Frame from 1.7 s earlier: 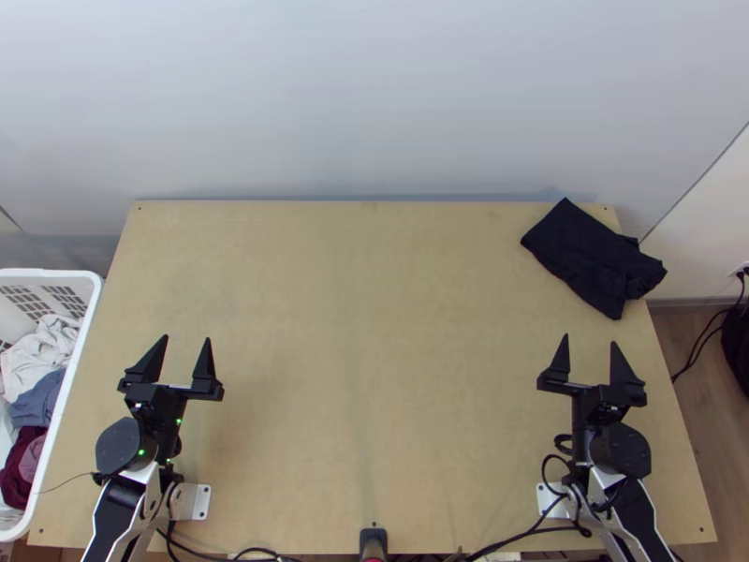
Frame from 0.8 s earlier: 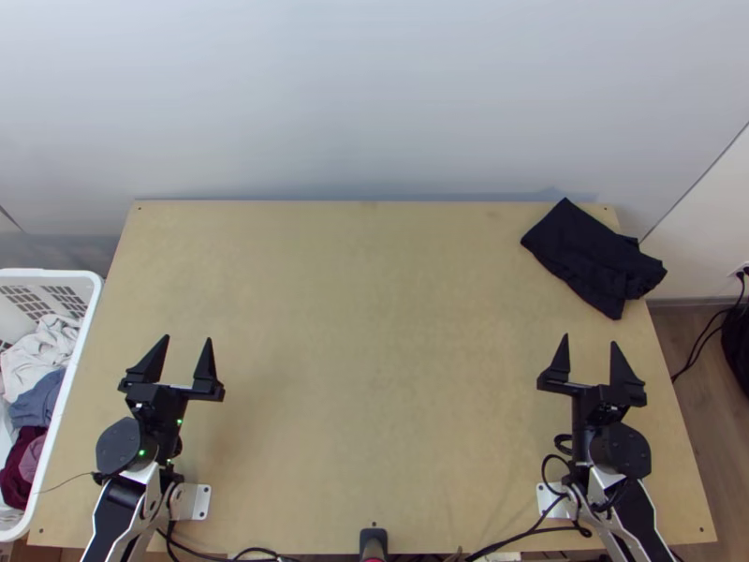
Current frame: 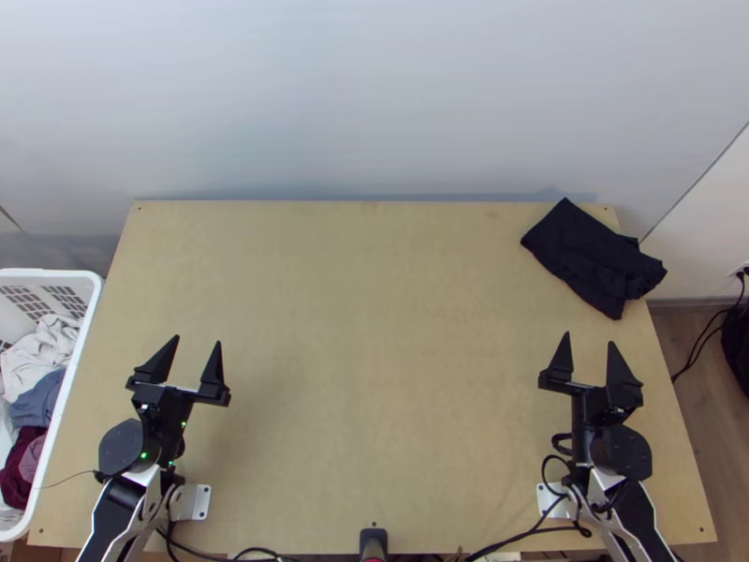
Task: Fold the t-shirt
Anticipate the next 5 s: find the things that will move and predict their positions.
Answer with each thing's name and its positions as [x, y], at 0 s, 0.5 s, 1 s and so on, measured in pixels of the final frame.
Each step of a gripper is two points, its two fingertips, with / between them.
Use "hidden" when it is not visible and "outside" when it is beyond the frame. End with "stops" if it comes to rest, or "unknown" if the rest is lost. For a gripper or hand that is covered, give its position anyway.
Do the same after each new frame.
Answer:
white t-shirt: [37, 355] [37, 355] [37, 355] [37, 355] [37, 355] [37, 355] [37, 355] [37, 354] [34, 342] [33, 328] [31, 315]
blue garment: [37, 400] [37, 400] [37, 400] [37, 400] [37, 400] [37, 401] [36, 401] [33, 400] [30, 386] [27, 370] [29, 355]
robot's left gripper: [185, 339]/[227, 346] [157, 330]/[204, 333] [55, 295]/[106, 277] outside/[13, 306] outside/[4, 348] [18, 404]/[34, 371] [41, 415]/[54, 389] [23, 392]/[24, 391] outside outside outside
robot's right gripper: [564, 331]/[612, 341] [593, 321]/[651, 332] [582, 292]/[643, 298] [569, 278]/[629, 278] [561, 279]/[620, 279] [555, 285]/[611, 283] [551, 287]/[607, 285] [549, 293]/[604, 290] [552, 291]/[608, 288] [557, 292]/[613, 290] [557, 294]/[613, 292]

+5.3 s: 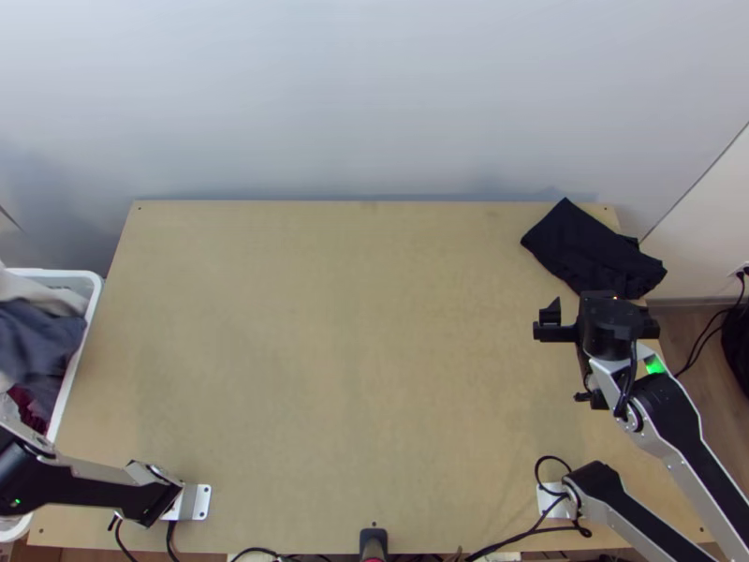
white t-shirt: [28, 309] [30, 321] [36, 329] [42, 338] [45, 342] [32, 310] [90, 272] [228, 260] [247, 295] [250, 302] [250, 302]
blue garment: [33, 348] [32, 345] [32, 351] [32, 356] [32, 359] [29, 326] [87, 289] [211, 286] [245, 331] [254, 343] [254, 343]
robot's left gripper: outside outside [25, 345]/[32, 330] [27, 347]/[28, 343] [8, 338]/[9, 337] outside outside [212, 235]/[213, 235] [283, 338]/[305, 345] [229, 293]/[269, 296] [185, 301]/[222, 300]
robot's right gripper: [556, 297]/[612, 295] [557, 300]/[612, 298] [555, 303]/[610, 300] [553, 303]/[607, 300] [552, 305]/[606, 302] [551, 305]/[604, 302] [553, 305]/[608, 302] [556, 305]/[611, 303] [559, 309]/[614, 307] [560, 314]/[614, 312] [560, 314]/[614, 313]

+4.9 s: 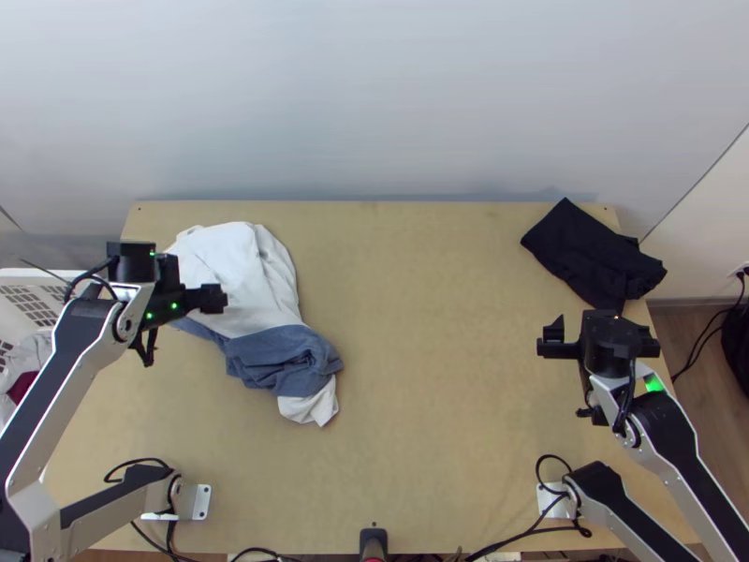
white t-shirt: [250, 302] [250, 302] [251, 300] [241, 273] [258, 245] [324, 292] [360, 332] [363, 337] stops
blue garment: [254, 343] [254, 343] [253, 341] [230, 320] [226, 307] [246, 324] [256, 334] [258, 333] [258, 333] [258, 333] [243, 327]
robot's left gripper: [186, 293]/[223, 292] [192, 314]/[226, 313] [213, 300]/[213, 300] [191, 213]/[191, 213] [204, 102]/[204, 102] [367, 222]/[367, 222] [336, 246]/[378, 256] [212, 263]/[253, 259] [186, 306]/[224, 297] [192, 315]/[216, 309] [182, 296]/[182, 296]
robot's right gripper: [560, 314]/[614, 314] [560, 314]/[615, 313] [561, 316]/[616, 315] [561, 317]/[616, 316] [563, 316]/[618, 316] [564, 317]/[619, 317] [564, 321]/[618, 321] [561, 316]/[615, 315] [553, 308]/[608, 305] stops

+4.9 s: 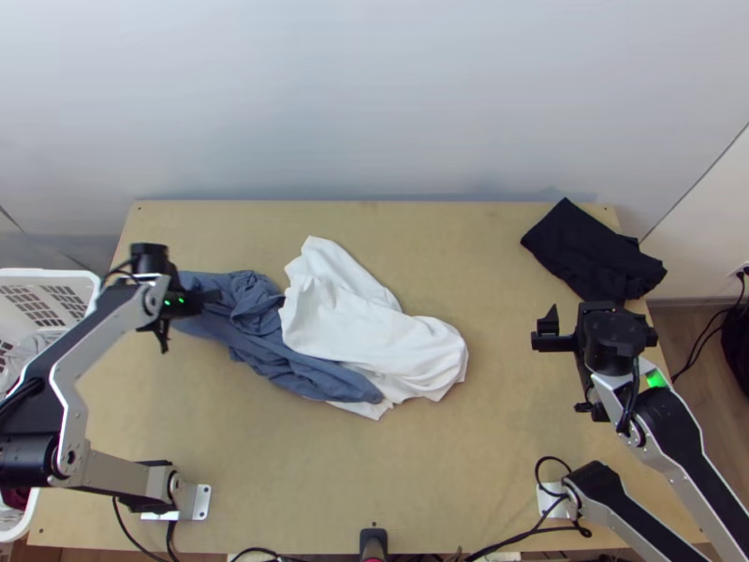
white t-shirt: [363, 337] [360, 338] [360, 338] [360, 338] [360, 338] [360, 338] [360, 338] [360, 338] [360, 338] [360, 336] [355, 274]
blue garment: [255, 331] [194, 310] [73, 321] [40, 358] [28, 401] [24, 416] stops
robot's left gripper: [194, 305]/[194, 305] [69, 240]/[69, 240] outside outside outside [60, 264]/[89, 246] [216, 280]/[246, 273] [279, 292]/[309, 291] [290, 300]/[314, 300] [296, 277]/[296, 277] [258, 163]/[258, 163]
robot's right gripper: [552, 304]/[607, 300] [548, 303]/[603, 299] [543, 301]/[597, 296] [539, 302]/[593, 295] [541, 297]/[596, 291] [527, 282]/[580, 282] [494, 292]/[541, 292] [462, 327]/[505, 322] [439, 345]/[477, 339] [448, 335]/[449, 335] [468, 251]/[468, 251]

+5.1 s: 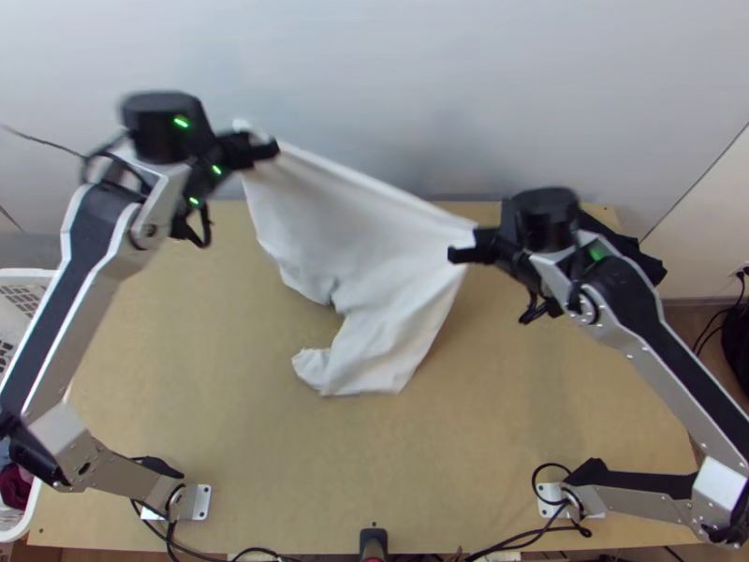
white t-shirt: [353, 261] [344, 178] [352, 222] [369, 274] [374, 295] [379, 303] [384, 308] stops
robot's left gripper: [245, 135]/[245, 135] [151, 13]/[151, 13] [125, 46]/[125, 46] [204, 175]/[204, 175] [211, 223]/[211, 223] [206, 229]/[234, 212] [233, 260]/[267, 248] [237, 311]/[274, 309] [248, 351]/[284, 355] [261, 354]/[292, 358] [278, 350]/[282, 350]
robot's right gripper: [474, 231]/[474, 231] [535, 134]/[535, 134] [564, 139]/[564, 139] [500, 221]/[500, 221] [473, 248]/[473, 248] [452, 245]/[485, 252] [453, 236]/[494, 244] [472, 260]/[515, 267] [488, 279]/[532, 287] [492, 297]/[536, 303] [477, 326]/[522, 326]

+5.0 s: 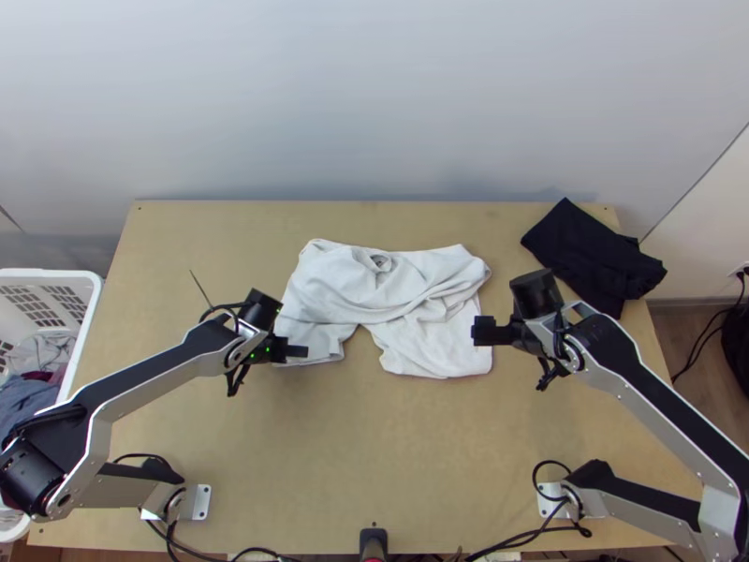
white t-shirt: [384, 308] [384, 304] [384, 302] [383, 301] [383, 301] [383, 301] [382, 301] [379, 297] [366, 267] [343, 195] [309, 150]
robot's left gripper: [278, 350]/[282, 350] [272, 308]/[272, 308] [258, 276]/[258, 276] [253, 273]/[253, 273] [247, 271]/[247, 271] [246, 271]/[246, 271] [245, 270]/[245, 270] [244, 268]/[244, 268] [186, 191]/[186, 191] [49, 68]/[49, 68] outside
robot's right gripper: [477, 326]/[522, 326] [471, 356]/[513, 352] [475, 354]/[513, 355] [465, 350]/[495, 352] [470, 345]/[470, 345] [475, 355]/[496, 355] [473, 363]/[495, 363] [471, 361]/[472, 361] [500, 253]/[500, 253] [545, 122]/[546, 122] [562, 35]/[563, 35]

